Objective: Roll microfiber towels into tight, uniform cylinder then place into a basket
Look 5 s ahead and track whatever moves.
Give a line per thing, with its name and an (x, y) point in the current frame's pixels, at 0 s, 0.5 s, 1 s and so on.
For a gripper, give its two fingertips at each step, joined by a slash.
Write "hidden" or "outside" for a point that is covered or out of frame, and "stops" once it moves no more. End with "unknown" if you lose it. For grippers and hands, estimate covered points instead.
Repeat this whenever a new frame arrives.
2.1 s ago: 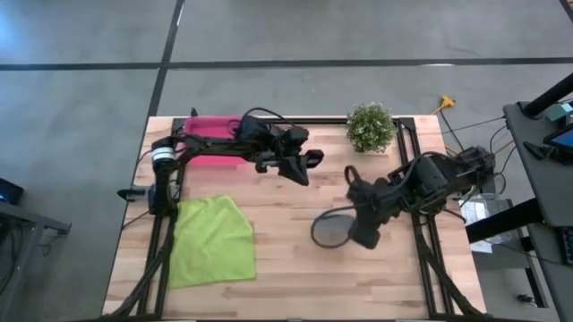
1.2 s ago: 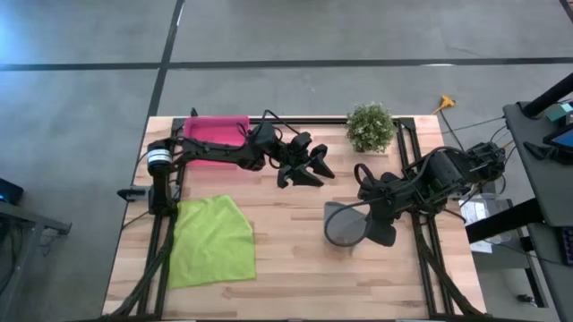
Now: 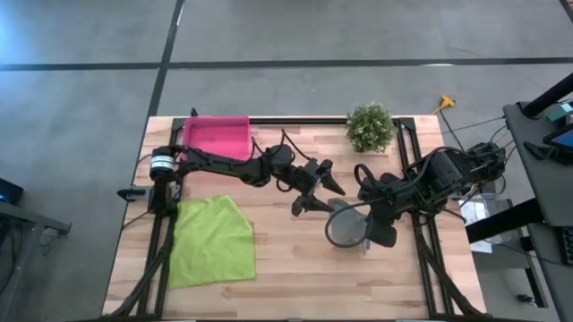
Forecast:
gray microfiber towel: (348, 225) (348, 225) (349, 224) (347, 222) (331, 208) (313, 181) (314, 189) (318, 228) stops
robot's left gripper: (344, 193)/(335, 208) (343, 195)/(336, 207) (340, 200)/(337, 204) (336, 194)/(336, 194) (324, 189)/(324, 189) (316, 149)/(316, 149) (296, 208)/(296, 208) (279, 246)/(279, 246) (291, 240)/(291, 240) (296, 234)/(296, 235) (311, 239)/(311, 243)
robot's right gripper: (367, 221)/(367, 221) (368, 221)/(368, 221) (368, 220)/(368, 220) (368, 220)/(368, 220) (361, 205)/(361, 205) (348, 161)/(348, 161) (336, 205)/(336, 205) (331, 248)/(331, 248) (336, 257)/(336, 256) stops

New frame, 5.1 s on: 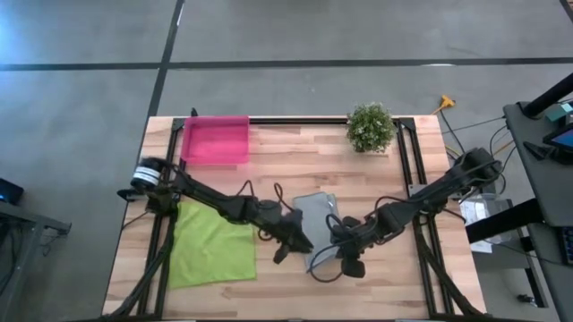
gray microfiber towel: (318, 229) (325, 241) (327, 248) stops
robot's left gripper: (313, 249)/(312, 253) (312, 255)/(312, 259) (316, 254)/(315, 258) (319, 262)/(318, 266) (315, 221)/(315, 224) (313, 197)/(314, 202) (311, 206)/(312, 212) stops
robot's right gripper: (336, 257)/(336, 257) (350, 279)/(350, 278) (345, 287)/(345, 279) (357, 279)/(357, 269) (353, 275)/(357, 271) (347, 271)/(355, 270) (344, 272)/(352, 271) (342, 274)/(348, 273) (340, 273)/(346, 272) (340, 275)/(342, 274) (340, 277)/(340, 277)

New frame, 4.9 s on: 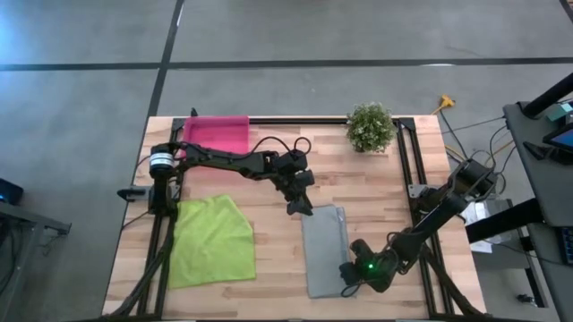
gray microfiber towel: (327, 251) (329, 255) (331, 259) (334, 264) (336, 270) (338, 272) (338, 270) (339, 268) (339, 267) (339, 266) (333, 252)
robot's left gripper: (311, 208)/(312, 214) (311, 208)/(312, 214) (311, 209)/(312, 215) (310, 210)/(311, 216) (310, 211)/(310, 217) (310, 212)/(310, 218) (310, 212)/(310, 218) (312, 206)/(311, 213) (302, 199)/(301, 209) (291, 200)/(292, 210) (290, 202)/(291, 213)
robot's right gripper: (341, 276)/(341, 276) (342, 277)/(342, 277) (349, 278)/(349, 278) (351, 288)/(351, 288) (355, 293)/(355, 293) (355, 299)/(356, 299) (353, 297)/(357, 295) (356, 287)/(362, 281) (354, 275)/(356, 266) (346, 265)/(346, 257) (335, 246)/(336, 239)

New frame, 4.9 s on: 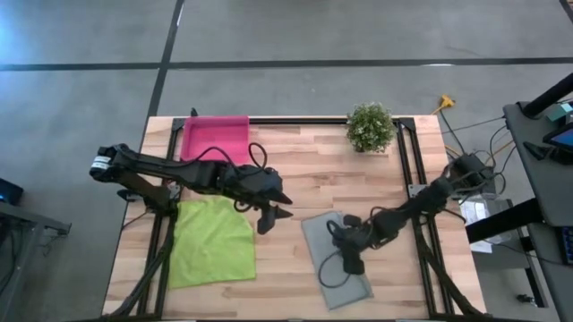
gray microfiber towel: (336, 259) (322, 220) stops
robot's left gripper: (291, 203)/(292, 213) (287, 202)/(287, 214) (283, 215)/(280, 226) (303, 239)/(298, 249) (303, 244)/(297, 252) (302, 245)/(296, 253) (305, 245)/(298, 253) (303, 249)/(296, 258) (303, 248)/(296, 256) (300, 254)/(293, 262) (299, 251)/(292, 259)
robot's right gripper: (338, 252)/(338, 244) (322, 215)/(326, 209) (335, 222)/(336, 213) (350, 255)/(344, 240) (338, 261)/(333, 249) (334, 258)/(332, 251) (333, 254)/(333, 252) (330, 258)/(330, 258) (326, 260)/(326, 260) stops

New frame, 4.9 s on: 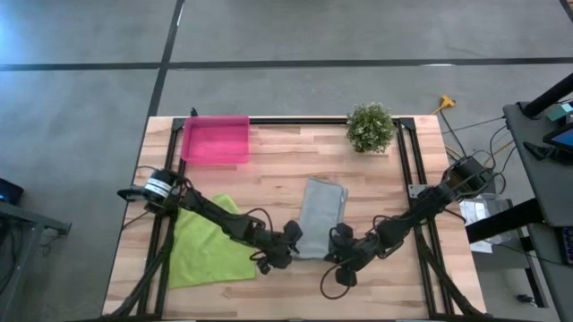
robot's left gripper: (299, 251)/(292, 259) (298, 251)/(292, 259) (295, 255)/(294, 258) (291, 255)/(291, 255) (291, 258)/(291, 258) (289, 260)/(289, 260) (295, 255)/(295, 255) (291, 272)/(291, 272) (303, 258)/(303, 258) (300, 250)/(300, 250) (305, 260)/(305, 260)

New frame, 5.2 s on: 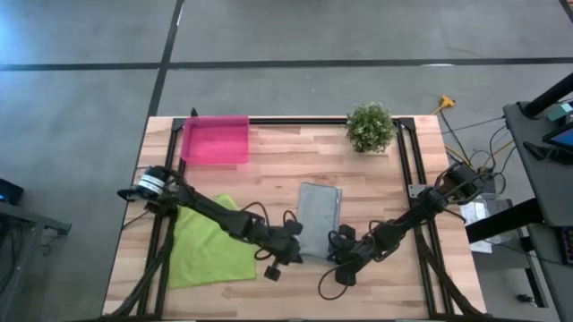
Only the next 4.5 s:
robot's right gripper: (328, 258)/(328, 258) (327, 258)/(327, 258) (327, 257)/(327, 257) (326, 259)/(327, 254) (327, 261)/(328, 255) (326, 265)/(325, 260) stops

